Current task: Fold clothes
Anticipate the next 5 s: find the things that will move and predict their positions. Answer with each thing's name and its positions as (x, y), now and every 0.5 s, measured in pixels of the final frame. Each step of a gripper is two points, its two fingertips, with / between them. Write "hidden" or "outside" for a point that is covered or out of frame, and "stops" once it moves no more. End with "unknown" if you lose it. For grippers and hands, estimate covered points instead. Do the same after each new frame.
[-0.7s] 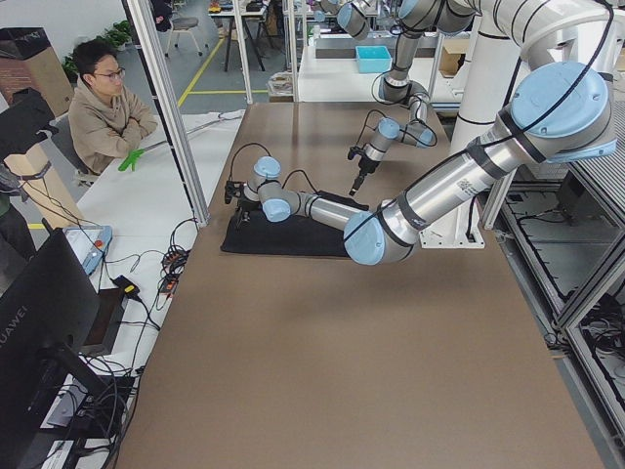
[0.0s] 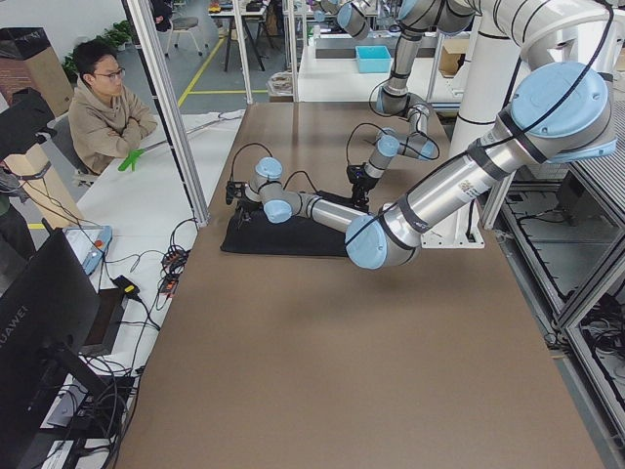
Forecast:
black T-shirt: (294, 226) (294, 226) (294, 226) (298, 224) (308, 220) (314, 217) stops
left gripper: (237, 229)/(240, 225) (239, 228)/(241, 225) (240, 228)/(242, 225) (241, 228)/(244, 226) (242, 229)/(245, 226) (242, 229)/(245, 225) (243, 227)/(246, 223) (243, 226)/(246, 222) (244, 226)/(247, 222) (244, 226)/(247, 222) (283, 233)/(286, 230)
right gripper: (359, 207)/(365, 208) (359, 205)/(363, 205) (358, 202)/(362, 202) (360, 199)/(363, 199) (367, 196)/(371, 196) (371, 193)/(374, 193) stops

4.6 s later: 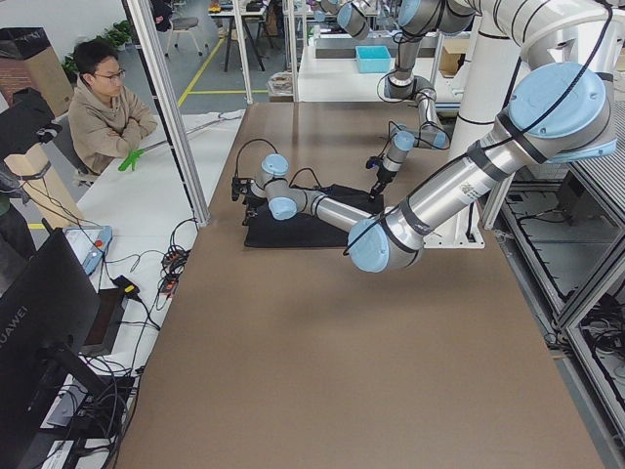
black T-shirt: (314, 217) (316, 217) (317, 217) (318, 217) (318, 217) (318, 217) (316, 217) (307, 217) (297, 216) (289, 215) (288, 215)
left gripper: (244, 226)/(247, 222) (290, 235)/(293, 231) (336, 244)/(339, 240) (377, 252)/(380, 248) (382, 249)/(385, 246) (387, 247)/(390, 245) (385, 240)/(387, 238) (357, 215)/(360, 214) (320, 208)/(323, 207) (285, 216)/(288, 215) (270, 227)/(273, 224)
right gripper: (370, 198)/(373, 199) (373, 196)/(376, 197) (376, 193)/(378, 194) (378, 191)/(381, 191) (378, 191)/(381, 191) (378, 191)/(381, 191) (373, 189)/(376, 190) (349, 181)/(352, 182) (318, 175)/(321, 176) (290, 173)/(293, 174) (281, 174)/(284, 175)

